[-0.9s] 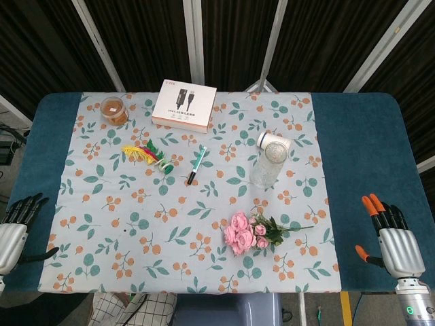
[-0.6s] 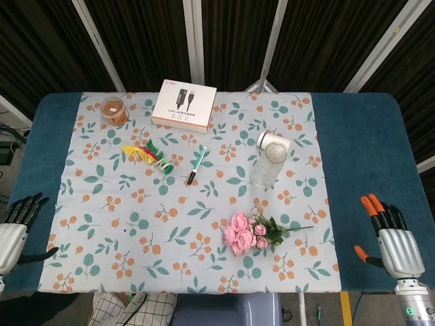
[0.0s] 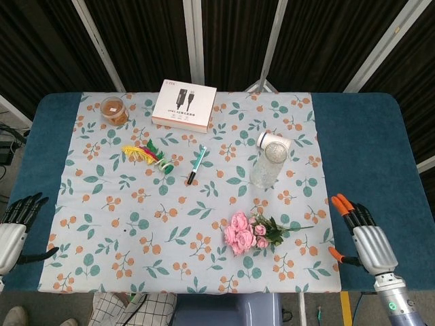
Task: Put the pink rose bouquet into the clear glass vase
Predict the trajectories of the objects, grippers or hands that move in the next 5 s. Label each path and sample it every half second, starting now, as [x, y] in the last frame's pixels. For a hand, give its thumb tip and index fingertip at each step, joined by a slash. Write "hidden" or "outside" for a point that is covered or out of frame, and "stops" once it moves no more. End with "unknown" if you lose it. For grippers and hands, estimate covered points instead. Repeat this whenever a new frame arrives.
pink rose bouquet: [256, 232] [256, 232] [256, 232] [255, 234] [255, 237] [275, 202] [311, 144] [322, 99] [293, 86] [286, 104] [280, 121]
right hand: [329, 248]/[332, 197] [290, 255]/[283, 206] [270, 255]/[262, 208] [257, 255]/[249, 209] [254, 253]/[248, 220] [273, 220]/[277, 189] [303, 161]/[324, 136] [306, 109]/[336, 103] [278, 93]/[307, 94] [273, 110]/[300, 107] [269, 125]/[294, 121]

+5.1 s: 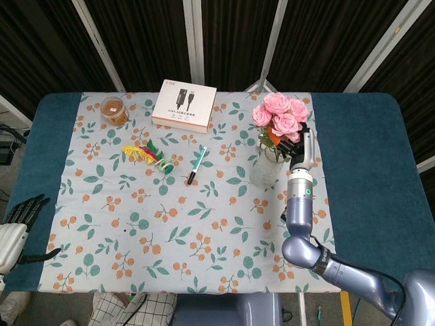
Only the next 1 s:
right hand: [268, 128]/[294, 124] [268, 131]/[294, 127] [262, 148]/[289, 134]

